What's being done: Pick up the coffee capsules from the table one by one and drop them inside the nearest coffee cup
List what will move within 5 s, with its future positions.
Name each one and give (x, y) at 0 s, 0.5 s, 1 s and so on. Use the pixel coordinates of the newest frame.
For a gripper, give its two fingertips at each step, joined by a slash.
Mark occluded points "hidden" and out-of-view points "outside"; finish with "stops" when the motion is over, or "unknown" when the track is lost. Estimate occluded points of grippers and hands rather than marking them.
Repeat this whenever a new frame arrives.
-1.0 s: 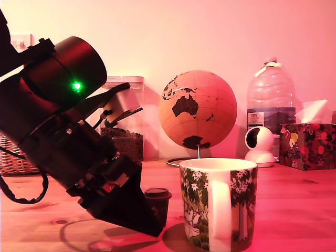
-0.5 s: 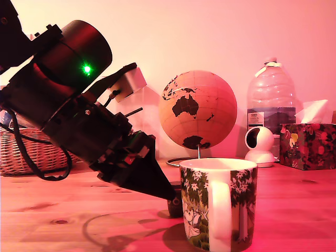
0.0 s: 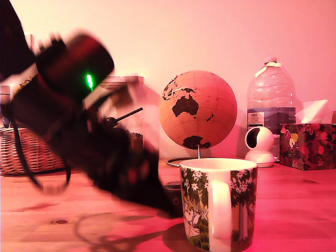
dark cup-shaped coffee capsule: (176, 200) (176, 200) (176, 200) (176, 200) (176, 200) (176, 200) (174, 200) (172, 200) (167, 186) (158, 150) (155, 118)
gripper: (156, 202)/(174, 207) (163, 206)/(182, 213) (167, 200)/(185, 206) (163, 193)/(180, 199) (165, 187)/(182, 192) (164, 200)/(181, 206) (166, 201)/(183, 207) (170, 203)/(178, 206) (160, 203)/(168, 205) (142, 157)/(150, 158) (148, 131)/(156, 129)

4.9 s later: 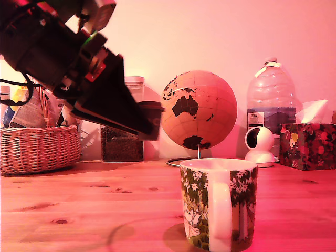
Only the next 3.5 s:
dark cup-shaped coffee capsule: (150, 121) (176, 109) (204, 119) (220, 128) hidden hidden hidden hidden
gripper: (145, 131)/(152, 130) (172, 121)/(181, 117) (201, 118)/(211, 112) (206, 154)/(217, 153) (209, 154)/(220, 153) (199, 155)/(222, 154) (189, 142)/(211, 140) (168, 59)/(168, 58)

